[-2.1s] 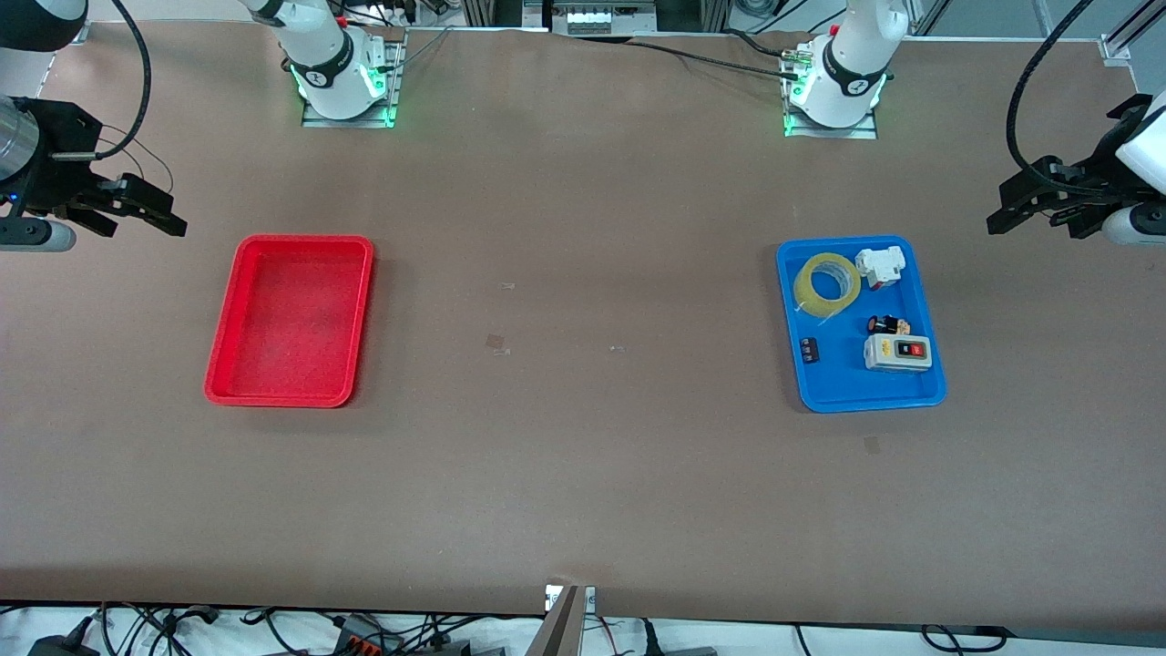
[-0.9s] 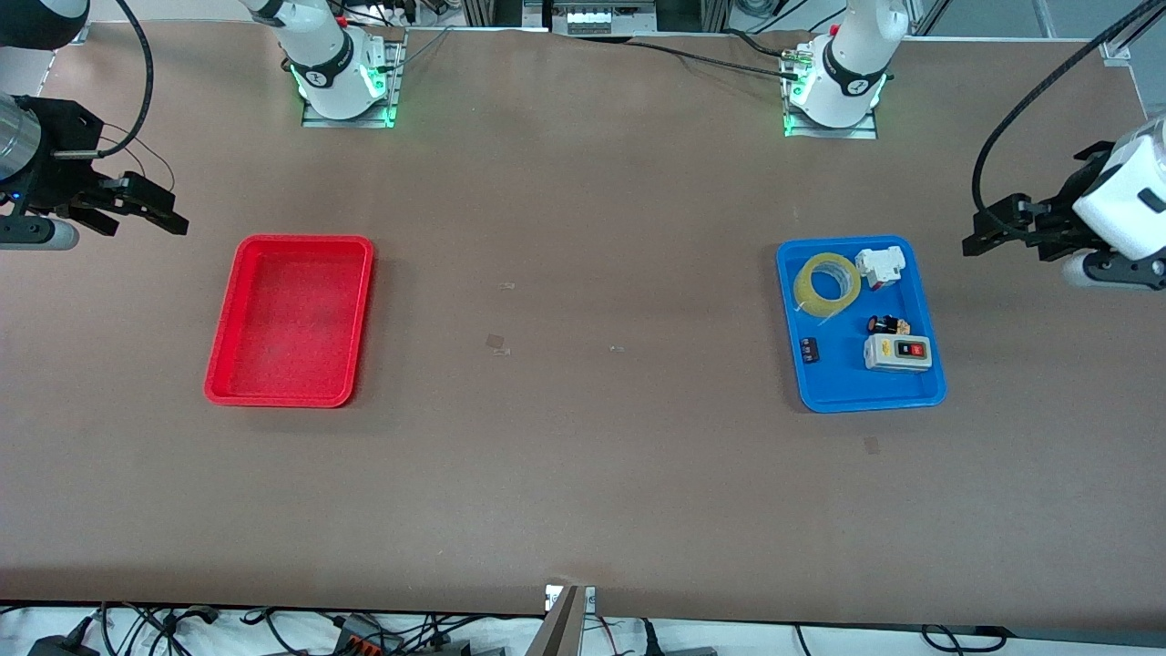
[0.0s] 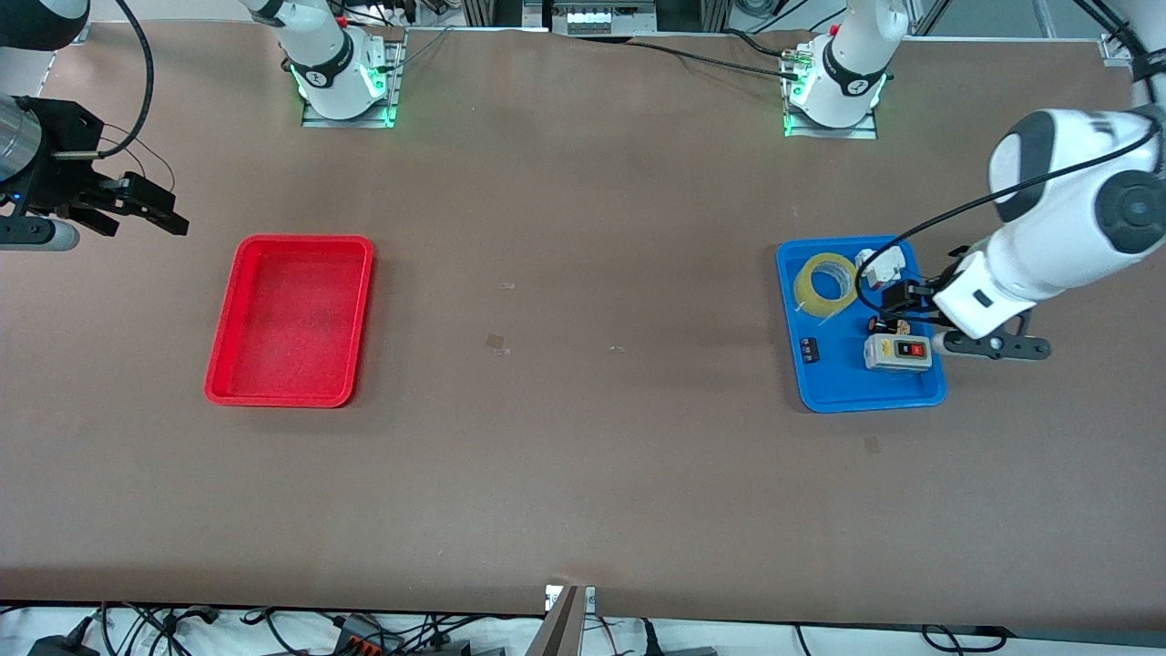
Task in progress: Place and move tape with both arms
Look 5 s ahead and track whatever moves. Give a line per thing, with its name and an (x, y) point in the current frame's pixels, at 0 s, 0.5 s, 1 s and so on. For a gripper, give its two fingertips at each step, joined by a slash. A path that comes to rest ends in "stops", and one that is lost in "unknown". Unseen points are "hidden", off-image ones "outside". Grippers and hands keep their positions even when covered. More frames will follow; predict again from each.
yellow tape roll: (827, 284) (827, 284) (827, 284) (827, 288) (795, 299) (667, 303) (568, 295) stops
robot's left gripper: (887, 311)/(946, 316) (848, 286)/(898, 293) (836, 281)/(880, 288) (845, 287)/(855, 288) (841, 296)/(851, 297) (681, 299)/(691, 297) (581, 283)/(590, 280) (566, 298)/(600, 284) (655, 297)/(705, 267) (834, 292)/(893, 268) (969, 225)/(1038, 225)
robot's right gripper: (104, 224)/(173, 225) (101, 224)/(171, 226) (102, 223)/(172, 225) (102, 223)/(172, 225) (102, 223)/(172, 225) (103, 224)/(173, 226) (102, 225)/(171, 227) (100, 228)/(169, 230) (118, 252)/(186, 253) (333, 298)/(391, 288) (470, 312)/(520, 301)

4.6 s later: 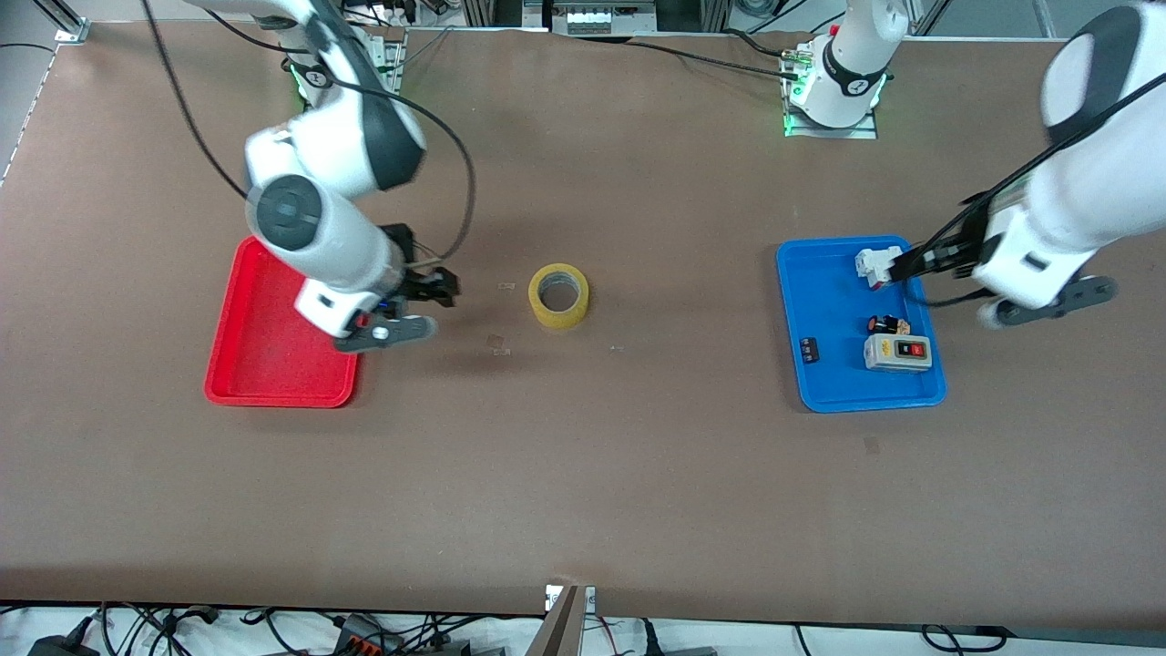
yellow tape roll: (559, 295) (559, 295) (559, 295) (529, 303) (459, 320) (388, 338) (329, 340) (292, 322) (298, 312) stops
robot's left gripper: (891, 275)/(953, 258) (985, 222)/(1057, 224) (997, 243)/(1072, 247) (999, 253)/(1075, 256) (1000, 250)/(1074, 252) (994, 247)/(1069, 250) (984, 231)/(1056, 233) (986, 225)/(1058, 224) (993, 224)/(1066, 224) stops
robot's right gripper: (385, 310)/(441, 299) (484, 308)/(533, 297) (505, 301)/(552, 292) (505, 304)/(551, 295) (524, 303)/(536, 301) (434, 332)/(446, 332) (273, 333)/(285, 334) (261, 318)/(273, 318) (264, 309)/(275, 308) (216, 314)/(266, 314) (92, 281)/(161, 282)

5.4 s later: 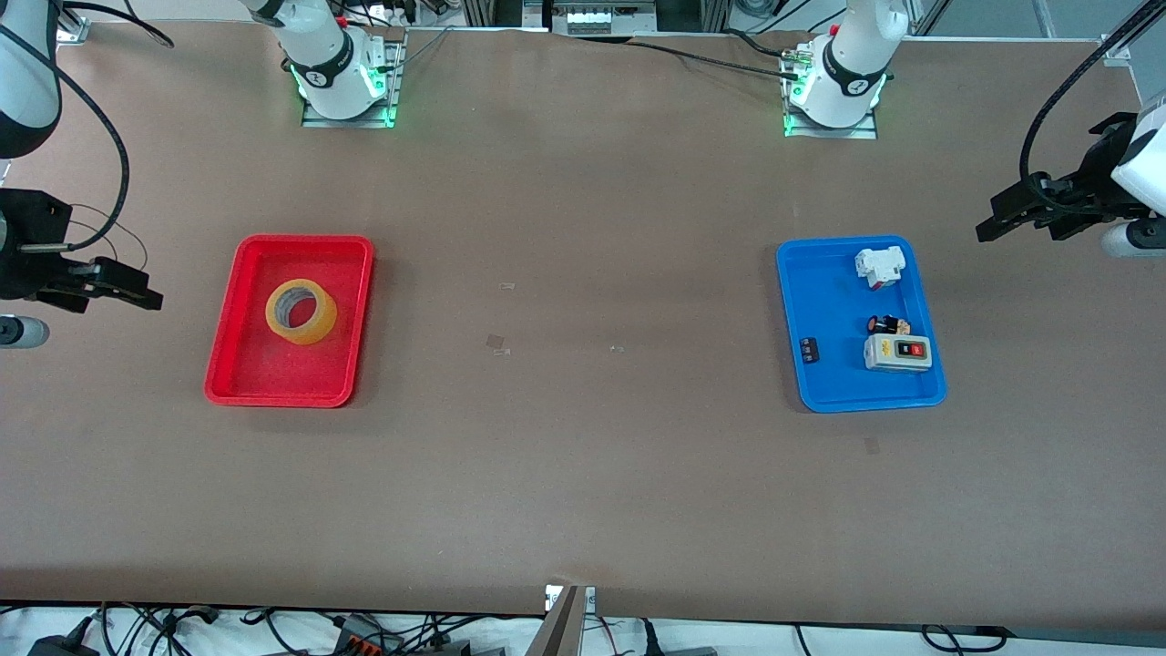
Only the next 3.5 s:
robot's right gripper: (74, 299)/(148, 299) (72, 312)/(146, 311) (98, 265)/(168, 264) (89, 243)/(160, 243) (91, 240)/(162, 240) (85, 239)/(156, 239) (85, 230)/(156, 231) (83, 226)/(154, 227)

